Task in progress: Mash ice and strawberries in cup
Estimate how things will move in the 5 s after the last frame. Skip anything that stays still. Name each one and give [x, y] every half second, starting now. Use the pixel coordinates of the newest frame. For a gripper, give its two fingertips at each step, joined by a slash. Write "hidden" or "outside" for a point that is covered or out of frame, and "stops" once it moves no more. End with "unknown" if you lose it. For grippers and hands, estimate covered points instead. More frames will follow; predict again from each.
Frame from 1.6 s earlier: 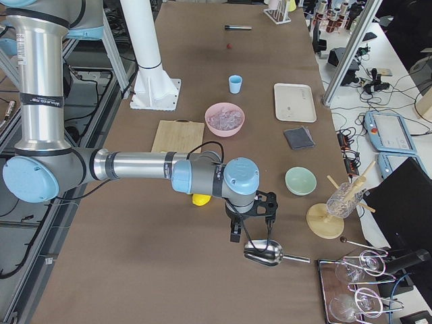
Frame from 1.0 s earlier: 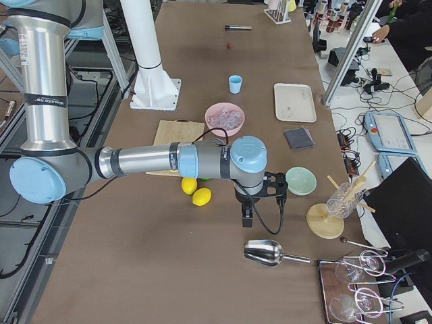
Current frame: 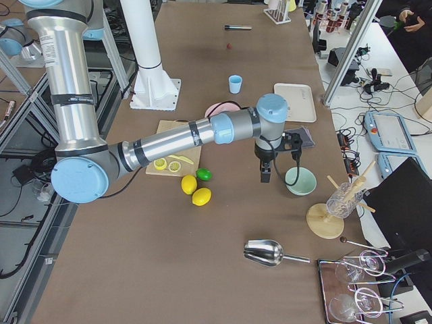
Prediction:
clear ice cube: hidden hidden [221, 121] [221, 121] [221, 121] [221, 121] [221, 121] [221, 121] [223, 120] [227, 112] [233, 98]
robot's right gripper: [265, 152]/[265, 172] [260, 120]/[262, 136] [250, 100]/[249, 115] [239, 97]/[238, 111] [230, 102]/[230, 114] [225, 108]/[225, 119] [221, 113]/[221, 121] [220, 116]/[220, 122] [221, 119]/[222, 122] [226, 112]/[227, 115] [234, 98]/[234, 101]

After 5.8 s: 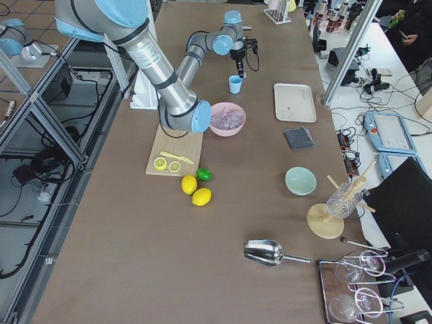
robot's right gripper: [241, 74]/[241, 77] [238, 73]/[238, 76] [235, 75]/[235, 78] [234, 70]/[235, 78] [234, 77]/[235, 88] [232, 96]/[232, 108] [224, 104]/[224, 116] [223, 108]/[223, 118] [226, 112]/[228, 122] [226, 114]/[229, 122] [227, 119]/[228, 124]

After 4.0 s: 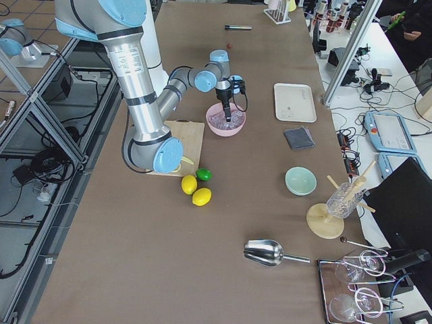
clear ice cube: [229, 121] [229, 121] [229, 121] [229, 121] [229, 121] [229, 121] [229, 121] [230, 119] [232, 117] [233, 101] [235, 85]
robot's right gripper: [226, 112]/[228, 121] [226, 114]/[229, 122] [227, 119]/[228, 123] [228, 120]/[230, 124] [227, 120]/[228, 124] [227, 117]/[228, 121] [227, 118]/[229, 122] [228, 120]/[229, 122] [232, 112]/[233, 114] [239, 92]/[240, 94] [239, 74]/[239, 76]

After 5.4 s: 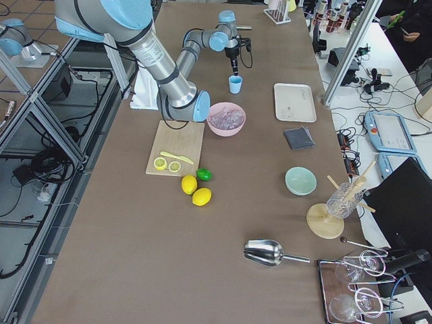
clear ice cube: [235, 118] [235, 118] [235, 118] [235, 118] [235, 118] [235, 118] [235, 118] [235, 118] [235, 118] [235, 112] [237, 99]
robot's right gripper: [236, 73]/[236, 76] [235, 74]/[235, 76] [235, 70]/[236, 78] [236, 79]/[237, 89] [236, 98]/[238, 107] [235, 109]/[238, 117] [232, 111]/[234, 117] [232, 114]/[234, 119] [233, 116]/[234, 119] [234, 116]/[234, 119] [237, 108]/[238, 111]

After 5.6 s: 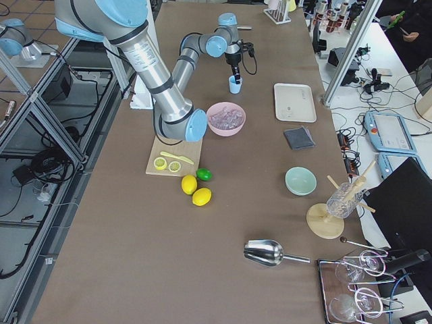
robot's left gripper: outside outside outside outside outside [242, 0]/[242, 4] [237, 15]/[236, 21] [229, 34]/[228, 40] [229, 43]/[227, 49] stops
robot's right gripper: [237, 82]/[238, 84] [232, 75]/[233, 77] [233, 75]/[233, 78] [237, 72]/[238, 76] [243, 82]/[246, 93] [254, 109]/[260, 122] [262, 136]/[272, 152] [262, 152]/[273, 169] [262, 159]/[273, 177] stops

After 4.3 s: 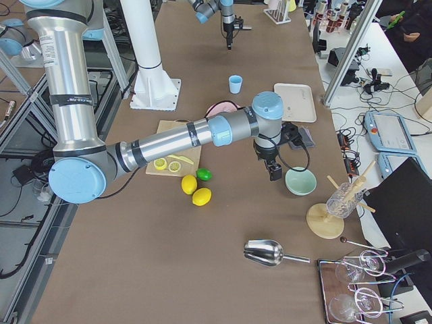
red strawberry: [229, 46] [230, 45] [231, 45] [236, 47] [241, 53] [235, 65] [234, 73] [235, 78] hidden hidden hidden
robot's left gripper: [229, 44]/[228, 50] [229, 45]/[228, 49] [230, 44]/[230, 46] [235, 47]/[235, 49] [241, 52]/[241, 54] [234, 64]/[234, 66] [233, 75]/[233, 77] [235, 76]/[235, 79] [235, 70]/[237, 77] [242, 52]/[242, 59] [246, 32]/[245, 40]
robot's right gripper: [261, 161]/[273, 179] [262, 161]/[273, 179] [261, 160]/[273, 179] [262, 165]/[273, 184] [260, 187]/[272, 209] [256, 195]/[267, 217] stops

